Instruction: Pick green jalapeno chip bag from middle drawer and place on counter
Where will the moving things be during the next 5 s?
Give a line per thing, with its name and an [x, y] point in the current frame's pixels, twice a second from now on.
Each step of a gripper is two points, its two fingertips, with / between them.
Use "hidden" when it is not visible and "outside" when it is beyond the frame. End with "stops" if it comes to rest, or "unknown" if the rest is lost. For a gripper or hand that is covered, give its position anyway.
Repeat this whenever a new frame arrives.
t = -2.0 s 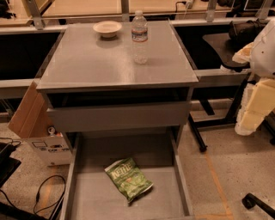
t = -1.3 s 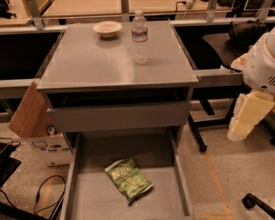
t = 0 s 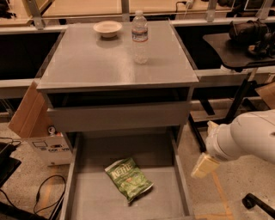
robot gripper with yellow fingers: [194, 175]/[209, 123] [192, 172]/[208, 119] [175, 176]/[191, 128] [155, 181]/[170, 139] [141, 182]/[158, 146] [131, 184]/[149, 151] [131, 186]/[147, 154] [125, 193]/[140, 161] [124, 192]/[135, 167] [124, 189]/[131, 172] [125, 186]/[128, 177]

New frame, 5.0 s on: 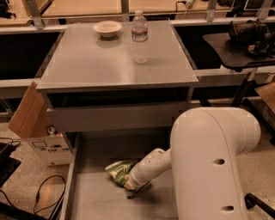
green jalapeno chip bag: [127, 177] [126, 173] [119, 154] [108, 127] [95, 96] [80, 72] [63, 63] [77, 45] [80, 32] [79, 22] [80, 19]
robot gripper with yellow fingers: [125, 186]/[128, 177] [126, 182]/[128, 173] [121, 165]/[124, 152] [111, 139]/[116, 123] [97, 109]/[105, 91] [83, 87]/[92, 68] [67, 79]/[78, 60] [79, 60]/[87, 44] [81, 46]/[89, 32] [79, 34]/[85, 22] [77, 31]/[86, 16]

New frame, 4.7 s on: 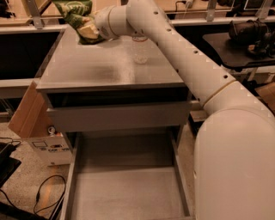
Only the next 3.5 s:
green jalapeno chip bag: [79, 18] [81, 19] [82, 20] [77, 28] [57, 50] [44, 64] stops
robot gripper with yellow fingers: [78, 31]/[84, 19] [76, 31]/[86, 15] [75, 31]/[88, 11] [74, 31]/[91, 8] [74, 33]/[95, 7] [86, 27]/[109, 3] [119, 15]/[139, 0] [140, 10]/[160, 0]

